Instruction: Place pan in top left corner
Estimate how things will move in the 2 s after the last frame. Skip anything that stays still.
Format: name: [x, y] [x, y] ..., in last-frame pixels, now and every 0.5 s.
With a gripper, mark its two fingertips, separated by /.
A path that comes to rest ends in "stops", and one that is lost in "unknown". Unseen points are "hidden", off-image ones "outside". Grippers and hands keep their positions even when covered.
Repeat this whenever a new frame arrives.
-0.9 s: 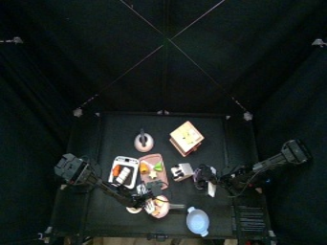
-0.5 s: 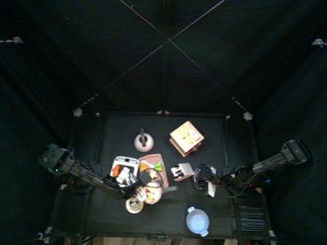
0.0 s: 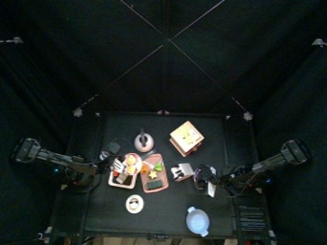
pink toy pan with gray handle: [134, 163] [123, 141] [124, 142] [123, 143] [123, 145]
robot's left gripper: [128, 160]/[129, 161] [115, 142]/[117, 142] [115, 142]/[117, 142] [114, 141]/[121, 142] [114, 140]/[123, 140]

